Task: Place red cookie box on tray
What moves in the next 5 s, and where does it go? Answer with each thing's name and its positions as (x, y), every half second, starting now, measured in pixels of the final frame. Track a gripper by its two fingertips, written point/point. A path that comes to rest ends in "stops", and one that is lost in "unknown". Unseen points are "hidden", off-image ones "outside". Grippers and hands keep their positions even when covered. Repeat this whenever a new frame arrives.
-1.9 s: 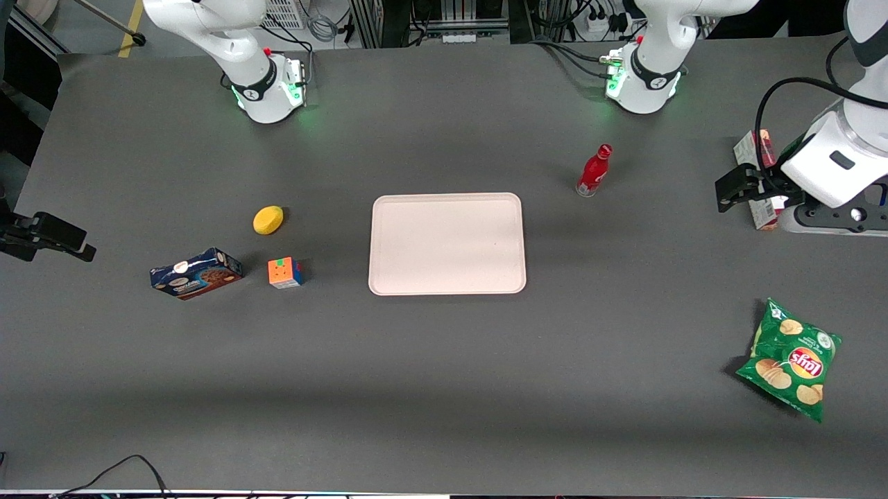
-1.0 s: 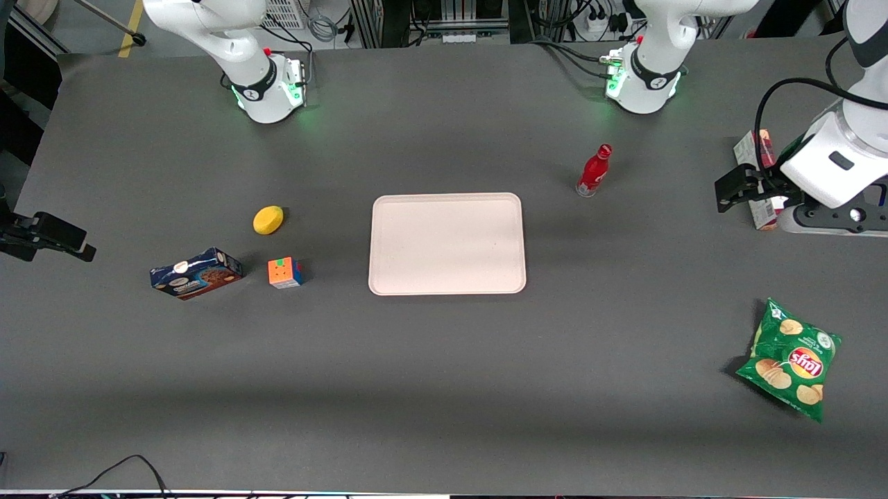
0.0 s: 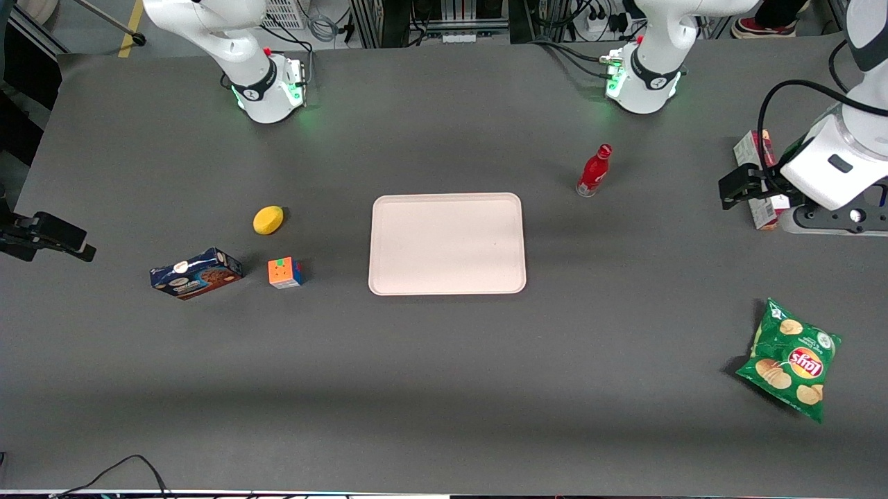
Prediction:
red cookie box: (763, 179) (763, 179) (763, 179) (763, 179) (763, 179) (763, 179) (763, 179) (763, 179) (773, 181) (792, 184) (811, 188)
gripper: (726, 204)/(788, 206) (790, 201)/(854, 202) (817, 195)/(874, 196) (793, 177)/(844, 176) (778, 173)/(824, 173) (788, 174)/(832, 171) (770, 177)/(808, 172) (753, 182)/(788, 176) (752, 175)/(784, 168) (757, 173)/(764, 172) (789, 183)/(795, 182)

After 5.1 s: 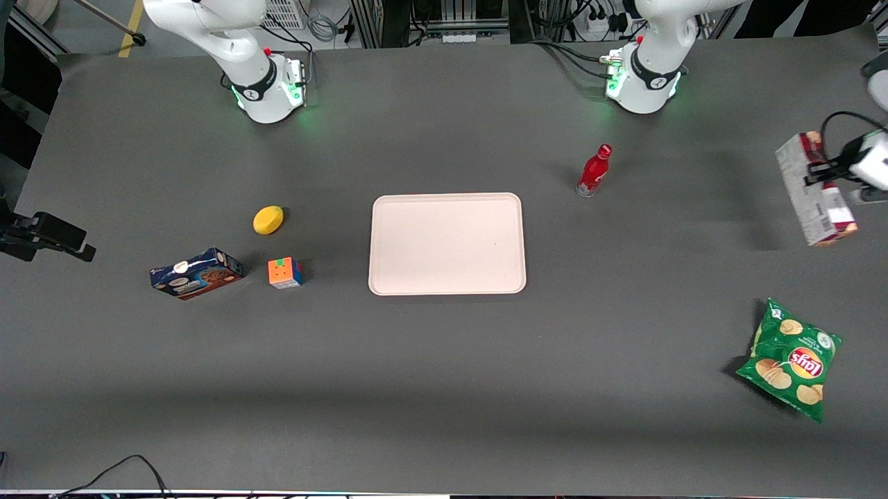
red cookie box: (816, 189) (784, 185) (752, 181) (697, 173) (598, 171) (519, 183) (495, 206) (493, 217) (493, 227) (493, 237) (491, 240)
gripper: (806, 181)/(813, 181) (872, 157)/(881, 157) (828, 163)/(839, 163) (684, 165)/(694, 164) (585, 159)/(594, 159) (503, 167)/(512, 166) (485, 197)/(493, 196) (487, 215)/(494, 214) (488, 221)/(494, 221) (486, 231)/(492, 231) (478, 234)/(502, 232)

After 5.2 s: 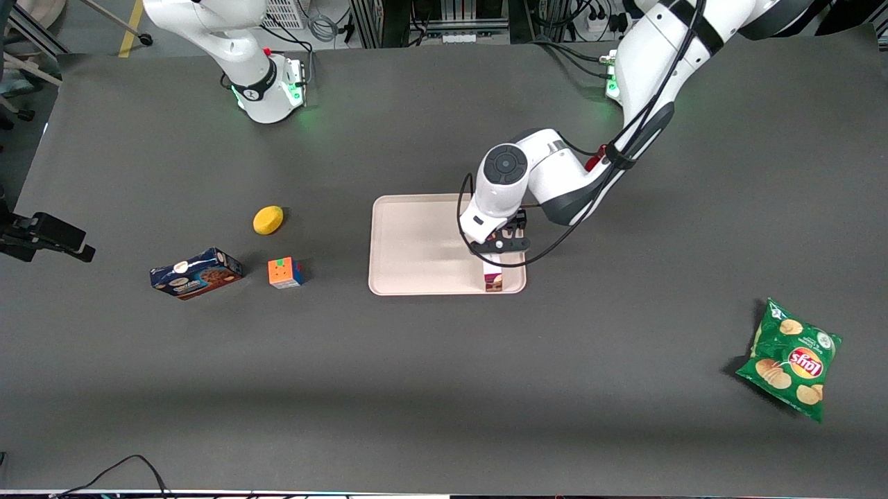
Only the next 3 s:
gripper: (473, 234)/(507, 231) (472, 235)/(508, 232) (491, 233)/(533, 230) (578, 213)/(629, 214) (701, 199)/(760, 194) (705, 214)/(759, 209) (706, 216)/(759, 210)

